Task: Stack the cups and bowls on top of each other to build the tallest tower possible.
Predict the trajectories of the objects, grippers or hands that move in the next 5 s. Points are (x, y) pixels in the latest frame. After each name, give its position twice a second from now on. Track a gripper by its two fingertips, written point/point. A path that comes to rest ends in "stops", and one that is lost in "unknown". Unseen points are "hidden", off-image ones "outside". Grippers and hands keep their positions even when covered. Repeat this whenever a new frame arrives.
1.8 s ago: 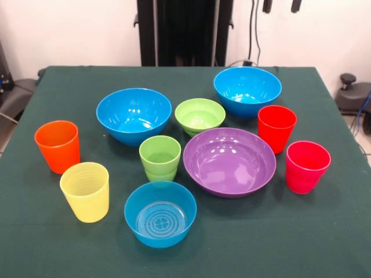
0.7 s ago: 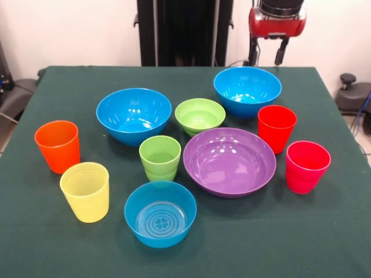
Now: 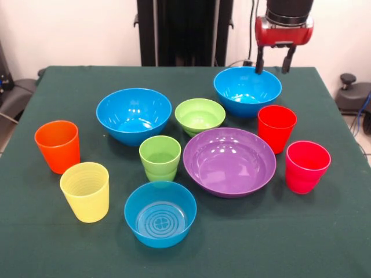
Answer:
gripper: (283, 73)/(264, 74) (292, 84)/(272, 85) (288, 100)/(267, 100) (292, 103)/(271, 103) (296, 103)/(276, 103) (298, 103)/(279, 103) (293, 105)/(274, 104) (304, 96)/(283, 95) (318, 85)/(296, 83) (313, 101)/(291, 99) (305, 113)/(284, 111)

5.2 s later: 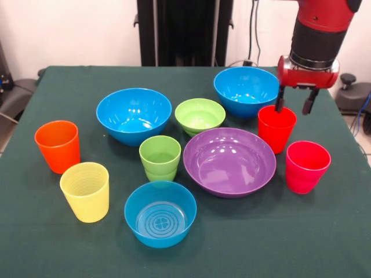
red plastic cup: (276, 128) (276, 128) (276, 128) (275, 128) (275, 128) (275, 128) (271, 126) (265, 121) (267, 117) (270, 107) (265, 101)
gripper: (303, 114)/(283, 112) (300, 118)/(280, 116) (299, 124)/(278, 123) (294, 130)/(274, 128) (292, 132)/(272, 130) (293, 132)/(274, 130) (290, 131)/(272, 129) (279, 128)/(279, 128) (280, 126)/(280, 126) (286, 113)/(286, 113) (280, 105)/(280, 105)

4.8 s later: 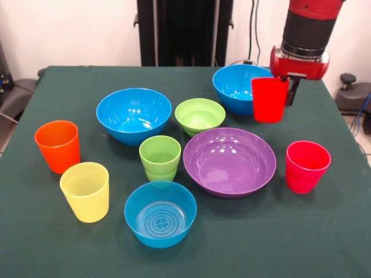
red plastic cup: (270, 99) (258, 104) (252, 111) (250, 120) (233, 129) (218, 136) (219, 139) (229, 138) (232, 137) (233, 138) (236, 140)
wide purple bowl: (230, 162) (230, 162) (230, 162) (230, 162) (230, 162) (229, 162) (230, 162) (234, 162) (236, 162) stops
gripper: (285, 106)/(285, 106) (273, 108)/(273, 108) (266, 117)/(266, 117) (269, 128)/(269, 128) (252, 138)/(252, 138) (231, 144)/(231, 144) (234, 146)/(234, 146) (244, 145)/(244, 145) (248, 145)/(248, 145) (248, 149)/(248, 149) (250, 151)/(250, 151)

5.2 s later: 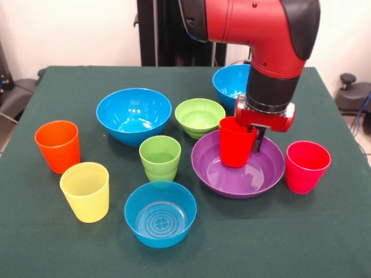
red plastic cup: (237, 141) (237, 142) (237, 144) (237, 144) (239, 144) (243, 145) (246, 146) (247, 150) (249, 152) stops
gripper: (252, 152)/(252, 152) (252, 155)/(252, 155) (252, 156)/(252, 156) (251, 156)/(251, 156) (255, 155)/(255, 155) (258, 155)/(258, 155) (261, 156)/(261, 156) (262, 161)/(262, 161) (263, 165)/(263, 165) (262, 166)/(262, 166) (260, 170)/(260, 170)

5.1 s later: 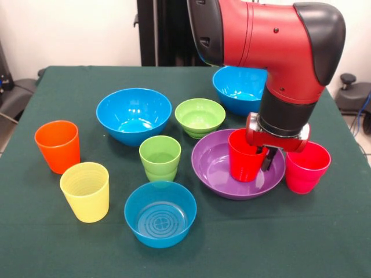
red plastic cup: (247, 154) (246, 154) (241, 152) (233, 147) (231, 139) (235, 129) (236, 127) (236, 127) (235, 128) (233, 133) (230, 133)
gripper: (260, 170)/(260, 170) (260, 170)/(260, 170) (256, 166)/(256, 166) (247, 160)/(247, 160) (244, 150)/(244, 150) (249, 137)/(249, 137) (251, 138)/(251, 138) (251, 138)/(251, 138) (250, 138)/(250, 138) (250, 144)/(250, 144) (245, 145)/(245, 145)

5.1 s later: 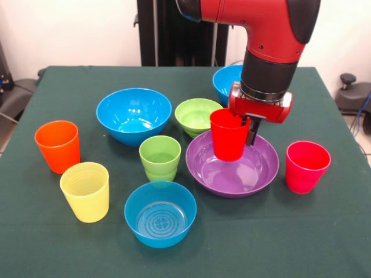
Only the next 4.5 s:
red plastic cup: (230, 133) (230, 134) (231, 134) (233, 139) (235, 144) (234, 147) (232, 148) stops
gripper: (245, 145)/(245, 145) (245, 145)/(245, 145) (246, 146)/(246, 146) (249, 152)/(249, 152) (252, 157)/(252, 157) (250, 159)/(250, 159) stops

